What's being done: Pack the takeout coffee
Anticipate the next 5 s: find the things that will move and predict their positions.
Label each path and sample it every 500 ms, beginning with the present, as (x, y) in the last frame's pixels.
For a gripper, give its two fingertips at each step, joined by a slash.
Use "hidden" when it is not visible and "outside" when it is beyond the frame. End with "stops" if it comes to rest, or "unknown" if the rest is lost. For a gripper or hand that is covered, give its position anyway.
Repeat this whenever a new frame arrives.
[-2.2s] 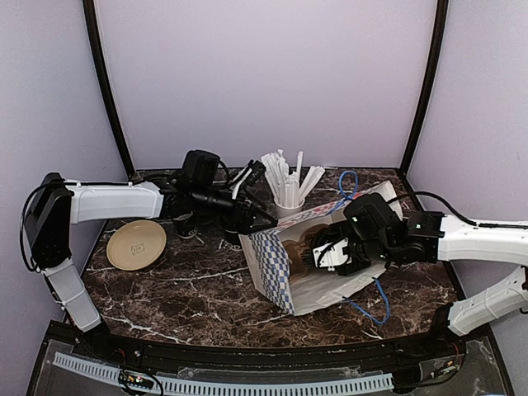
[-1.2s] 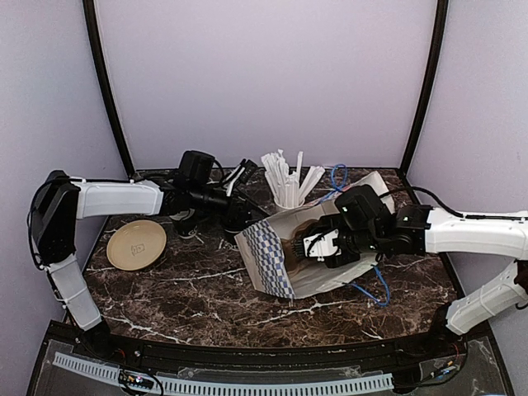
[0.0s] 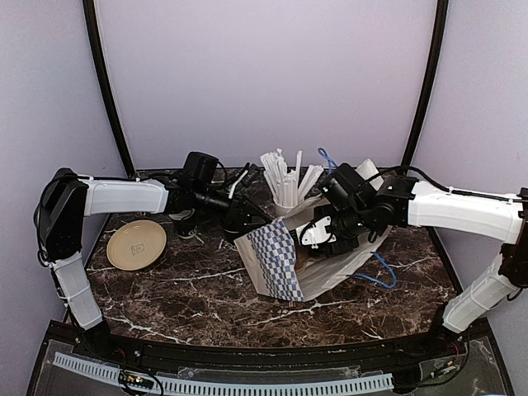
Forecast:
blue checkered paper bag: (309, 238) (312, 253) (307, 258) (297, 257) (286, 250) (282, 244) (279, 239) (279, 239) (279, 239) (284, 244) (299, 256)
brown cardboard cup carrier: (307, 250) (311, 265) (312, 268) (307, 266) hidden hidden hidden hidden hidden hidden hidden
black lidded coffee cup: (318, 238) (314, 258) (310, 254) (304, 242) (302, 218) (304, 194) (314, 165) (353, 126) (333, 153) (315, 186) (320, 213)
robot's left gripper: (263, 214)/(270, 225) (272, 224)/(275, 233) (268, 216)/(269, 227) (241, 161)/(252, 179) (231, 144)/(240, 167) (247, 171)/(261, 195) (246, 174)/(262, 197) (245, 164)/(260, 182) (260, 188)/(270, 197) (278, 197)/(279, 198) (299, 206)/(299, 207)
robot's right gripper: (324, 248)/(318, 222) (319, 263)/(311, 241) (316, 264)/(308, 240) (309, 249)/(302, 223) (304, 230)/(298, 205) (302, 203)/(299, 176) (323, 167)/(324, 139) (363, 133)/(371, 107) (349, 151)/(354, 122) (325, 195)/(322, 163) (335, 225)/(328, 191)

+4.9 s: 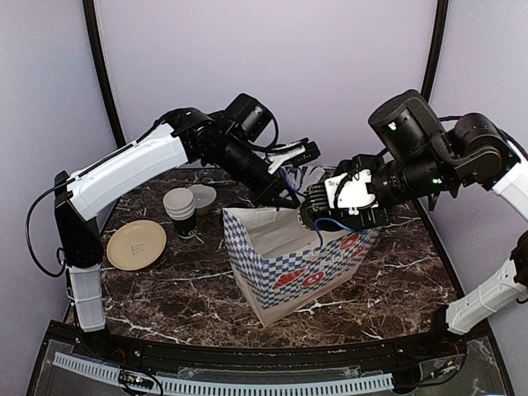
blue checkered paper bag: (297, 256) (317, 254) (317, 254) (317, 254) (317, 254) (321, 247) (324, 243) (332, 263) (342, 288) stops
brown cardboard cup carrier: hidden hidden hidden hidden hidden (307, 269) (309, 269) (313, 276) (316, 285) stops
black lidded coffee cup: (318, 210) (332, 235) (332, 234) (333, 233) (333, 232) (335, 227) (340, 227) (352, 251) (360, 278) (349, 279) (341, 280)
robot's left gripper: (298, 205)/(298, 206) (309, 188)/(310, 192) (311, 170)/(311, 171) (303, 157)/(313, 186) (296, 195)/(300, 211) (303, 201)/(303, 202) (305, 189)/(308, 204) (263, 126)/(279, 167) (238, 151)/(261, 179) (248, 158)/(267, 187) (254, 162)/(270, 192)
robot's right gripper: (334, 222)/(327, 189) (338, 256)/(327, 223) (341, 260)/(330, 229) (341, 257)/(331, 226) (341, 253)/(331, 221) (342, 245)/(333, 213) (347, 245)/(338, 213) (370, 285)/(359, 256) (375, 301)/(362, 275) (358, 292)/(348, 266) (350, 290)/(341, 264)

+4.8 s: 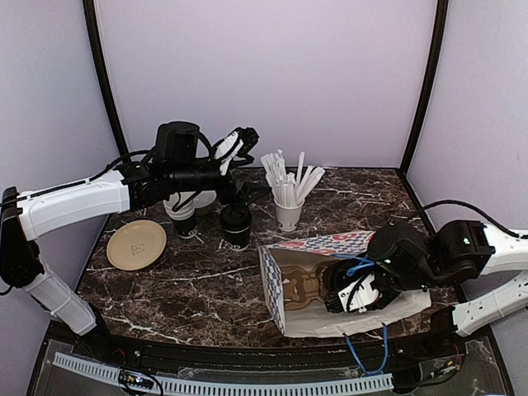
blue checkered paper bag: (342, 285) (341, 282) (341, 280) (339, 278) (337, 270) (335, 254) (321, 237) (317, 231) (320, 230) stops
brown cardboard cup carrier: (314, 285) (315, 286) (316, 285) (314, 279) (312, 271) (312, 263) hidden hidden hidden hidden hidden
black lidded coffee cup: (342, 279) (340, 281) (339, 282) (339, 278) (338, 267) (338, 251) hidden hidden hidden hidden hidden
robot's left gripper: (253, 161)/(270, 191) (254, 163)/(270, 194) (254, 163)/(270, 194) (254, 163)/(270, 195) (266, 186)/(274, 217) (268, 190)/(274, 221) (241, 164)/(254, 192) (227, 148)/(243, 172) (214, 133)/(235, 155) (210, 160)/(233, 176) (223, 188)/(244, 201)
robot's right gripper: (352, 292)/(343, 267) (348, 294)/(339, 269) (350, 297)/(342, 274) (348, 293)/(341, 270) (347, 284)/(342, 260) (338, 270)/(334, 246) (327, 258)/(323, 236) (323, 256)/(320, 238) (325, 260)/(321, 235) (325, 246)/(320, 214) (336, 214)/(331, 175)

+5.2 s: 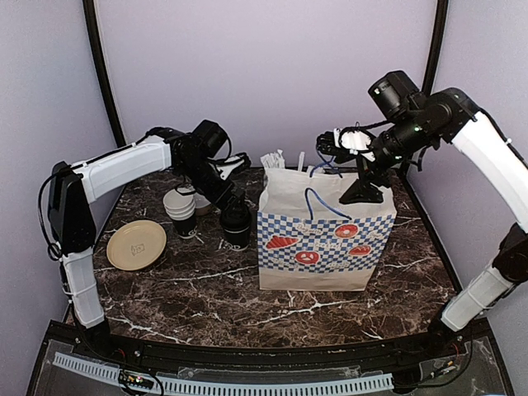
blue checkered paper bag: (323, 230) (323, 230) (323, 230) (323, 230) (323, 230) (325, 234) (329, 246) (328, 258) (325, 274) (320, 277) (316, 280)
black lidded coffee cup: hidden hidden hidden hidden hidden hidden (328, 262) (326, 271) (324, 274) (322, 275) (320, 277)
black lidded coffee cup: (236, 226) (236, 226) (235, 227) (219, 197) (228, 162) (268, 162) (306, 214) (309, 248) hidden hidden hidden
robot's left gripper: (223, 199)/(244, 213) (227, 209)/(246, 224) (230, 212)/(246, 224) (207, 185)/(225, 199) (190, 140)/(209, 156) (241, 131)/(254, 153) (290, 190)/(297, 225) (303, 230)/(303, 271) (292, 258)/(285, 294) (283, 261)/(275, 293) (281, 257)/(273, 288)
robot's right gripper: (342, 202)/(338, 162) (363, 175)/(365, 136) (365, 178)/(367, 138) (359, 175)/(364, 139) (336, 187)/(339, 166) (328, 182)/(328, 181) (331, 198)/(331, 198) (330, 211)/(330, 210) (328, 238)/(328, 238) (326, 237)/(326, 236) (321, 237)/(321, 237)

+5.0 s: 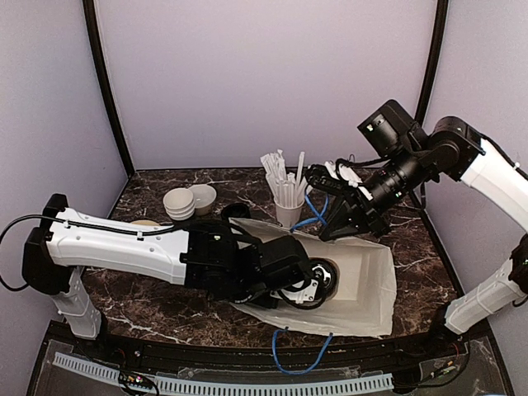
blue checkered paper bag: (315, 280) (311, 281) (311, 280) (312, 281) (306, 289) (297, 300) (306, 286) (317, 270) (327, 256) (325, 254) (328, 250)
brown cardboard cup carrier: (302, 276) (303, 275) (304, 279) (305, 283) (305, 287) (304, 293) (308, 288) (310, 283) hidden hidden hidden
black lidded coffee cup: (320, 277) (320, 269) (321, 278) (320, 289) (318, 294) (314, 302) (319, 294) (325, 282) (333, 267) (334, 266) hidden
robot's left gripper: (281, 257)/(273, 288) (281, 255)/(274, 285) (278, 261)/(276, 292) (277, 260)/(277, 290) (274, 264)/(273, 295) (271, 268)/(269, 299) (278, 260)/(277, 290) (288, 255)/(286, 284) (299, 246)/(301, 271) (299, 247)/(302, 271) (314, 243)/(318, 266)
robot's right gripper: (321, 238)/(321, 237) (319, 237)/(319, 237) (324, 235)/(319, 221) (335, 208)/(324, 176) (335, 227)/(334, 204) (332, 253)/(325, 229) (337, 243)/(331, 220) (352, 217)/(353, 205) (369, 225)/(369, 218) (370, 228)/(371, 222) (371, 222)/(375, 217)

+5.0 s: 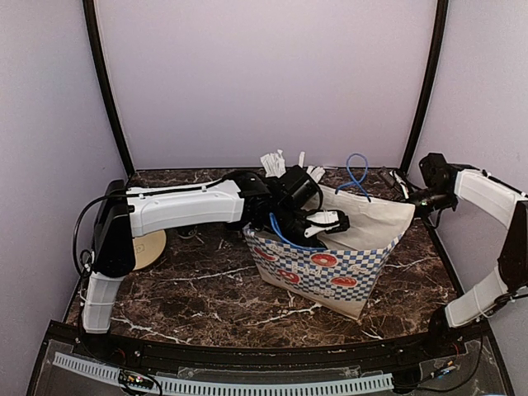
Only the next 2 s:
robot's left gripper: (315, 243)/(319, 266) (315, 244)/(320, 268) (309, 238)/(317, 271) (309, 204)/(321, 240) (251, 118)/(279, 150)
robot's right gripper: (371, 222)/(375, 217) (375, 219)/(381, 213) (376, 204)/(383, 197) (379, 192)/(387, 184) (394, 147)/(415, 139)

